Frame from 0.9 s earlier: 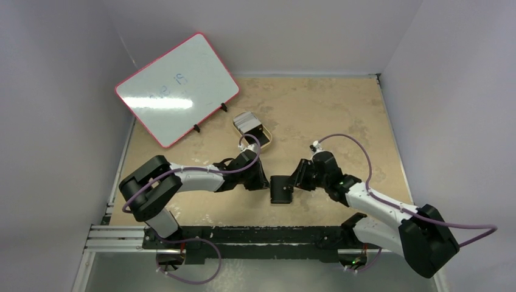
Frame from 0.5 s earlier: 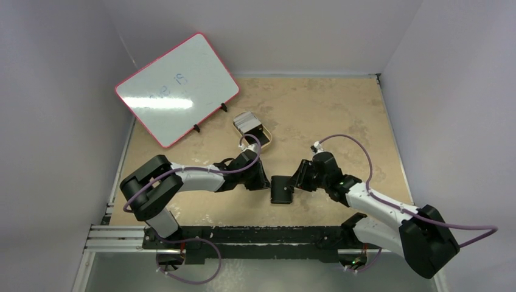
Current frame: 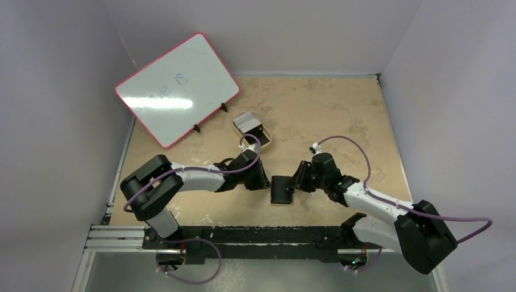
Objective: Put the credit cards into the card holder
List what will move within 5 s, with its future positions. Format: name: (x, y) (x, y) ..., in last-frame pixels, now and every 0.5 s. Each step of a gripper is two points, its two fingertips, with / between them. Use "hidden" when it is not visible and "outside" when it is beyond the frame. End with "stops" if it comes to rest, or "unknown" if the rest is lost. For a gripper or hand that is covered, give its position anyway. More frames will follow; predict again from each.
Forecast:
black card holder: (281, 190) (282, 190) (282, 190) (282, 190) (282, 190) (282, 190) (282, 190) (281, 191) (280, 194) hidden (274, 202)
robot's left gripper: (268, 186)/(271, 185) (268, 186)/(271, 185) (269, 186)/(271, 185) (269, 186)/(272, 185) (270, 186)/(272, 185) (271, 185)/(273, 184) (271, 185)/(273, 184) (271, 185)/(273, 184) (271, 185)/(273, 184) (264, 180)/(266, 179) (239, 165)/(242, 164)
robot's right gripper: (286, 184)/(290, 184) (289, 180)/(293, 181) (289, 186)/(293, 187) (287, 184)/(290, 185) (288, 184)/(290, 185) (285, 186)/(287, 186) (284, 187)/(285, 187) (284, 188)/(284, 188) (282, 191)/(282, 191) (276, 198)/(276, 198) (274, 201)/(274, 201)

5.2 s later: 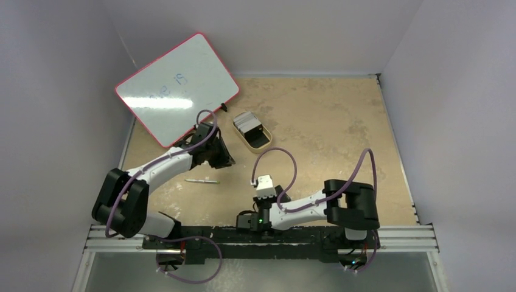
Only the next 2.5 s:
robot's left gripper: (232, 164)/(234, 162) (222, 170)/(225, 169) (219, 155)/(223, 154) (210, 143)/(221, 140) (206, 162)/(217, 159) (206, 160)/(216, 157)
robot's right gripper: (274, 200)/(274, 200) (268, 194)/(268, 194) (267, 196)/(272, 196) (282, 177)/(304, 182) (295, 185)/(315, 190) (297, 184)/(317, 190)

